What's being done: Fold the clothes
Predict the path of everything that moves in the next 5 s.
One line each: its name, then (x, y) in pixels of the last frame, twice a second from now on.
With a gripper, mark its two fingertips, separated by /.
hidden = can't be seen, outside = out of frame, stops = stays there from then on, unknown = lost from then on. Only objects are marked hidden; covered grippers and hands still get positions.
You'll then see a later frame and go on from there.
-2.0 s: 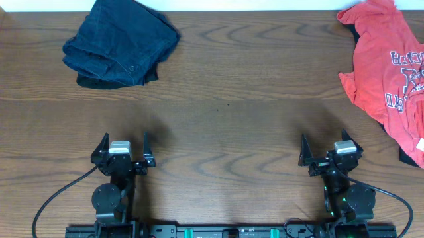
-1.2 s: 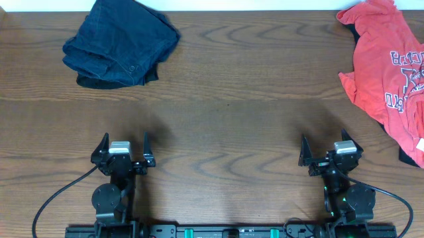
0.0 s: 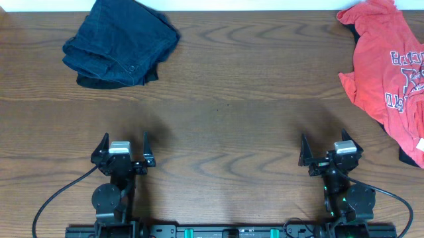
robot's left gripper: (110, 135)/(146, 133) (110, 135)/(146, 133) (110, 135)/(146, 133) (109, 135)/(145, 133) (104, 112)/(142, 111) (111, 92)/(147, 91) (136, 85)/(168, 87) (163, 89)/(193, 96) (169, 90)/(199, 99) stops
robot's right gripper: (303, 134)/(340, 130) (304, 134)/(340, 130) (303, 133)/(340, 127) (301, 133)/(339, 124) (305, 99)/(347, 86) (286, 66)/(319, 53) (294, 61)/(328, 51) (332, 68)/(359, 67) (332, 72)/(349, 72) (338, 78)/(351, 78) (344, 79)/(356, 79)

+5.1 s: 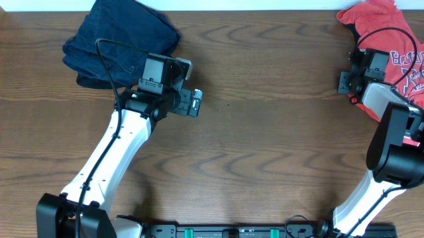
red t-shirt: (391, 74) (391, 74) (394, 69) (358, 65) (295, 105) (244, 159) (256, 147) (267, 135) (272, 130) stops
robot's left gripper: (169, 90)/(199, 99) (168, 90)/(199, 99) (169, 89)/(199, 98) (150, 80)/(183, 85) (120, 85)/(155, 85) (119, 86)/(155, 85) (120, 88)/(155, 88) (138, 93)/(172, 100) (198, 128)/(223, 149) (220, 155)/(239, 179) (228, 165)/(229, 166)
robot's right gripper: (346, 79)/(356, 80) (347, 81)/(347, 81) (369, 51)/(369, 51) (311, 47)/(311, 47) (252, 89)/(252, 89) (302, 93)/(302, 93) (300, 33)/(300, 33) (310, 21)/(310, 21) (320, 31)/(320, 31) stops

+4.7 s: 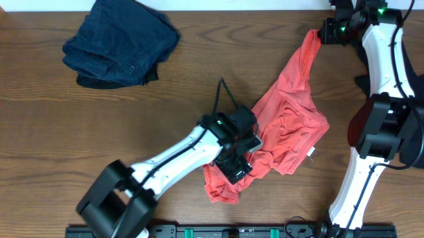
red t-shirt: (272, 130) (272, 127) (272, 121) (260, 118) (253, 111) (261, 110) (272, 122) (255, 120) (252, 124) stops
robot's left gripper: (226, 159)/(241, 178) (221, 151)/(222, 152) (199, 113)/(200, 114) (187, 108)/(187, 108) (137, 95)/(138, 95) (126, 88)/(127, 88) (129, 97)/(130, 97) (161, 100)/(162, 100) (178, 92)/(180, 93) (160, 85)/(184, 89) (174, 88)/(193, 95)
robot's right gripper: (320, 33)/(320, 33) (319, 34)/(319, 34) (319, 37)/(319, 37) (318, 49)/(318, 49) (345, 34)/(345, 34) (408, 48)/(408, 48) (411, 70)/(411, 70) (370, 60)/(370, 60) (344, 70)/(344, 70) (340, 69)/(340, 69) (335, 69)/(335, 69)

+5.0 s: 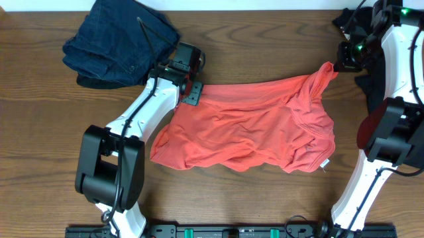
red t-shirt: (252, 124) (252, 124) (251, 124) (250, 123) (250, 123) (249, 121) (248, 117) (252, 112) (259, 106) (257, 109) (242, 139)
robot's left gripper: (174, 88)/(193, 95) (180, 92)/(195, 102) (177, 89)/(184, 92) (177, 86)/(180, 87) (175, 91)/(178, 92) (173, 97)/(176, 98) (167, 87)/(168, 87) (148, 50)/(149, 50) (117, 55)/(119, 55) (84, 66)/(85, 67) (94, 65)/(95, 65)
robot's right gripper: (335, 69)/(335, 69) (335, 69)/(335, 69) (335, 69)/(335, 69) (335, 69)/(335, 69) (335, 69)/(335, 69) (335, 69)/(335, 69) (337, 64)/(337, 64) (362, 35)/(362, 35) (389, 47)/(389, 47) outside (383, 83)/(383, 83)

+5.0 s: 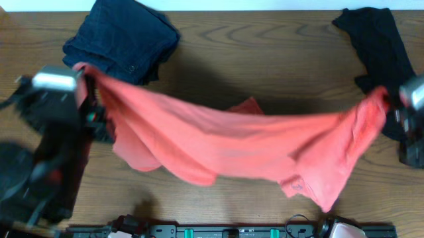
red t-shirt: (242, 139) (242, 111) stops
robot's left gripper: (94, 65)/(95, 65) (129, 45)/(130, 46) (152, 48)/(152, 48) (166, 59)/(166, 60) stops
robot's right gripper: (383, 83)/(383, 83) (379, 54)/(379, 54) (350, 52)/(350, 52) (318, 58)/(318, 58) (307, 50)/(312, 50) (306, 70)/(315, 71) (306, 77)/(316, 77) (302, 83)/(313, 83) (299, 80)/(306, 81) (297, 87)/(309, 87) (295, 82)/(308, 81)

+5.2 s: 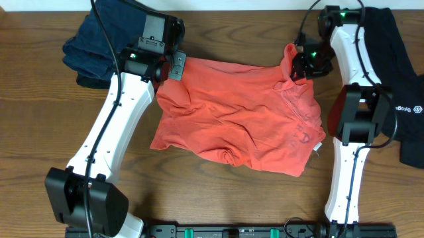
red t-shirt: (240, 114) (240, 114) (242, 109) (247, 98) (257, 90) (251, 113) (232, 144) (268, 118) (268, 86) (258, 90) (257, 91)
robot's left gripper: (166, 59)/(167, 59) (166, 59)/(167, 59) (165, 57)/(165, 57) (131, 33)/(131, 33) (90, 28)/(91, 28) (24, 92)/(26, 92) (40, 77)/(41, 77) (119, 19)/(120, 19) (156, 1)/(156, 1) (174, 12)/(174, 12) (179, 10)/(180, 10)
robot's right gripper: (291, 80)/(304, 79) (300, 81)/(300, 81) (306, 70)/(306, 70) (379, 26)/(379, 26) outside outside outside outside (420, 4)/(420, 4) (364, 9)/(364, 9) (340, 16)/(340, 16)

